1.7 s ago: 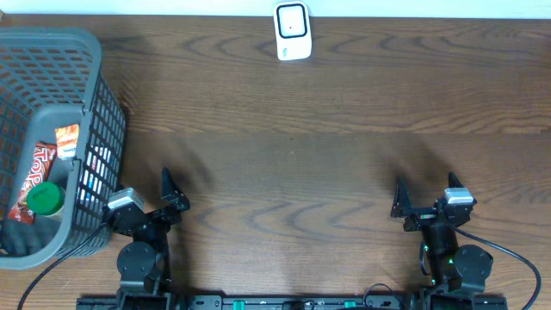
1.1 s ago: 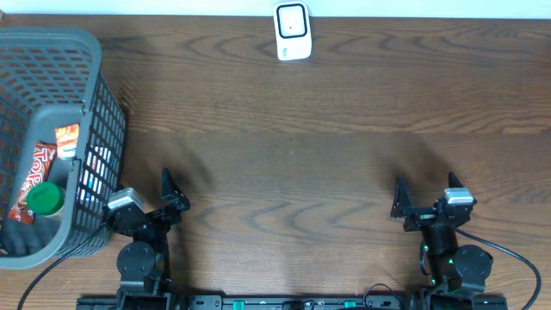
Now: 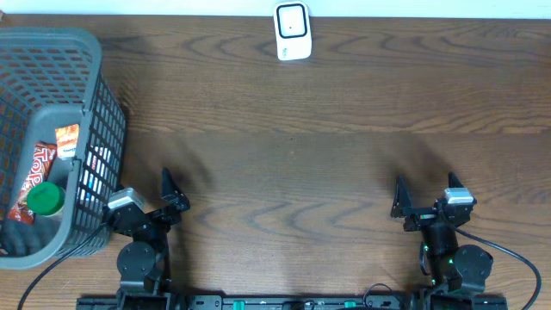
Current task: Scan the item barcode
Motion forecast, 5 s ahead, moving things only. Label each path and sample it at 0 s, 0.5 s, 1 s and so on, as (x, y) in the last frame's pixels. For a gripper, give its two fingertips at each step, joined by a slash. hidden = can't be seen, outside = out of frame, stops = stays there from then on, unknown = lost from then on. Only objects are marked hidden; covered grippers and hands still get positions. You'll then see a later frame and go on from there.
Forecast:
robot's left gripper: (121, 185)/(164, 170) (121, 185)/(164, 170) (121, 186)/(164, 170) (121, 185)/(164, 170) (125, 184)/(169, 170) (180, 174)/(221, 187) (163, 103)/(214, 119) (29, 112)/(84, 83) outside/(2, 157) (17, 223)/(29, 175) (34, 219)/(47, 175)

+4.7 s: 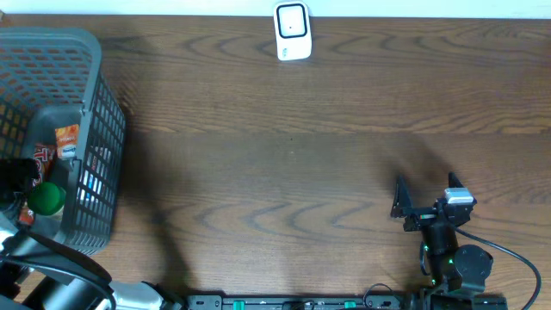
green-lidded white jar: (47, 201) (47, 201) (47, 201) (47, 201) (43, 189) (46, 140) (146, 108) (259, 138) (266, 143) (273, 149) (273, 149)
robot's left gripper: (27, 225)/(38, 179) (35, 220)/(49, 177) (51, 226)/(62, 195) (53, 224)/(63, 198) (41, 208)/(49, 180) (6, 142)/(13, 112) (148, 106)/(167, 89) (242, 136)/(268, 132) (260, 149)/(288, 151) (213, 60)/(264, 59) outside/(29, 81)

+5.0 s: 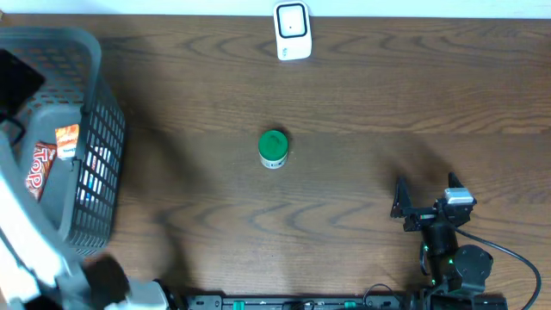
small orange and white pack: (67, 141) (67, 141) (65, 142) (51, 131) (109, 122) (251, 115) (324, 141) hidden (328, 157) stops
robot's left gripper: outside/(29, 81) (32, 138)/(70, 116) (52, 147)/(85, 129) (64, 149)/(82, 139) outside (236, 85)/(265, 84) (317, 130)/(340, 135) (319, 143)/(340, 149) (310, 135)/(347, 147) (37, 28)/(106, 2) (19, 164)/(52, 126)

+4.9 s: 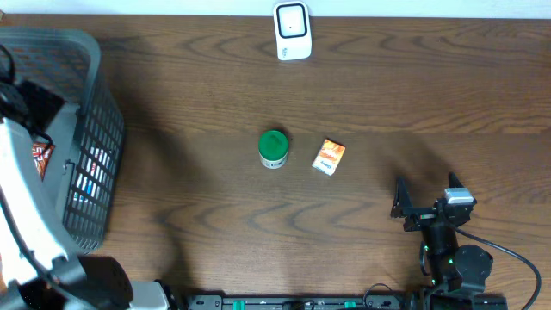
red candy bar: (30, 182) (30, 182) (30, 182) (42, 177) (100, 154) (159, 130) (223, 154) (230, 169) stops
robot's left gripper: (12, 155)/(45, 113) (17, 163)/(56, 137) (10, 183)/(49, 161) (32, 165)/(39, 160) outside (135, 89)/(144, 86) (228, 135)/(235, 134) (221, 159)/(243, 154) (31, 61)/(83, 33) (23, 166)/(45, 126) (44, 175)/(79, 144)

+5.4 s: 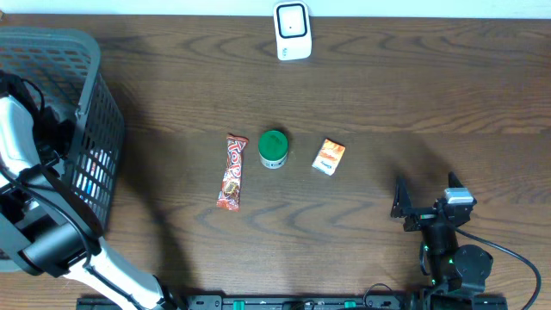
white and blue medicine box: (90, 175) (90, 175) (89, 175) (89, 175) hidden hidden hidden (67, 172) (72, 173) (79, 173) (83, 160)
robot's left gripper: (60, 173)/(98, 152) (83, 170)/(90, 167) (96, 165)/(97, 164) (108, 171)/(110, 170) (81, 182)/(83, 181) (66, 180)/(89, 167) (39, 169)/(81, 147) (39, 168)/(83, 153) (59, 183)/(100, 169) (72, 183)/(100, 173) (78, 180)/(94, 173)

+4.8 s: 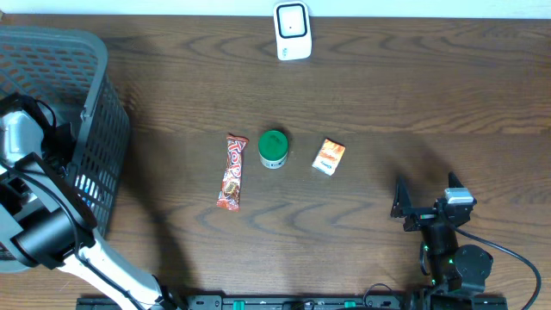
small orange and white pack: (328, 157) (328, 157) (328, 157) (328, 157) (328, 157) (328, 157) (328, 157) (326, 157) (315, 157) (301, 161) (294, 161)
white and blue medicine box: (83, 173) (85, 141) (87, 108) (131, 97) (238, 116) (291, 144) (341, 171) (354, 183) (350, 170) stops
robot's left gripper: (79, 180)/(96, 174) (50, 156)/(67, 149) (12, 107)/(34, 98) (147, 74)/(166, 76) (237, 108)/(252, 112) (297, 132)/(308, 141) (344, 161)/(353, 170) (360, 171)/(370, 180) (334, 151)/(369, 144) (310, 159)/(345, 151) (323, 106)/(365, 112)

